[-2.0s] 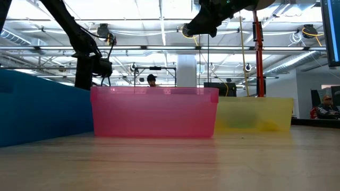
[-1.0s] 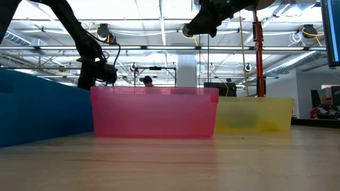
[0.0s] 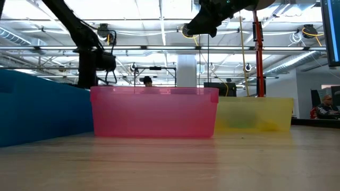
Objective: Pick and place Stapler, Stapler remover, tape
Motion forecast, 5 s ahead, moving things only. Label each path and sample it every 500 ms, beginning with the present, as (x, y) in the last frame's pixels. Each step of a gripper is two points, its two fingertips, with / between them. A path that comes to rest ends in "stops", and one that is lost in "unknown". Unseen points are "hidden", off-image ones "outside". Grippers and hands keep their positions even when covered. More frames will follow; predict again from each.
small metal staple remover: hidden (113, 67) (139, 45) (151, 73) (149, 109) (149, 118) (149, 121) (149, 124) stops
robot's left gripper: (85, 110)/(87, 110) (111, 70)/(113, 68) (137, 49)/(138, 47) (155, 74)/(157, 73) (146, 106)/(150, 106) (147, 107)/(151, 106) (153, 53)/(157, 50) (137, 45)/(140, 42) (136, 45)/(139, 42) (133, 41)/(135, 38) (101, 39)/(102, 34)
robot's right gripper: (187, 28)/(188, 33) (188, 29)/(189, 34) (189, 30)/(190, 36) (191, 33)/(192, 39) (194, 36)/(194, 42) (194, 37)/(195, 42) (233, 16)/(230, 27) outside outside outside outside

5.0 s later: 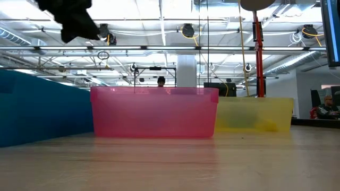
robot's left gripper: (101, 39)/(102, 34) (95, 43)/(95, 37) stops

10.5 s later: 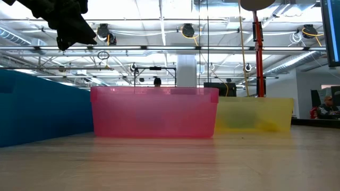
pale lavender stapler: hidden hidden hidden hidden (193, 32) (185, 79) (178, 118) (175, 124) stops
robot's left gripper: (97, 44)/(97, 38) (97, 44)/(97, 38) (97, 44)/(97, 38) (97, 44)/(97, 38) (97, 43)/(97, 38) (94, 36)/(93, 30) (92, 38)/(91, 33) (93, 41)/(93, 36) (93, 41)/(93, 36) (79, 26)/(78, 20) (71, 31)/(69, 25)
robot's right gripper: outside outside outside (279, 42)/(280, 48) (192, 44)/(193, 48) (171, 87)/(172, 89) (181, 107)/(183, 108) (178, 106)/(179, 107) (173, 94)/(176, 97) (202, 47)/(202, 47) (244, 37)/(244, 37)

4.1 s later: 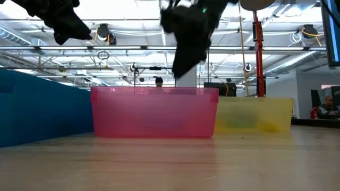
robot's left gripper: (93, 39)/(92, 35) (74, 25)/(72, 20) (74, 35)/(71, 29) (70, 48)/(67, 42) (73, 38)/(71, 31) (66, 22)/(60, 16) (70, 22)/(62, 15) (76, 37)/(69, 31) (78, 42)/(72, 38) stops
robot's right gripper: (173, 77)/(176, 81) (213, 45)/(213, 46) (249, 36)/(249, 36) (265, 37)/(265, 38) (265, 42)/(264, 43) (279, 12)/(279, 12) (280, 17)/(279, 17) (280, 23)/(280, 23) (281, 25)/(280, 26) (281, 29)/(281, 29) (281, 32)/(280, 32)

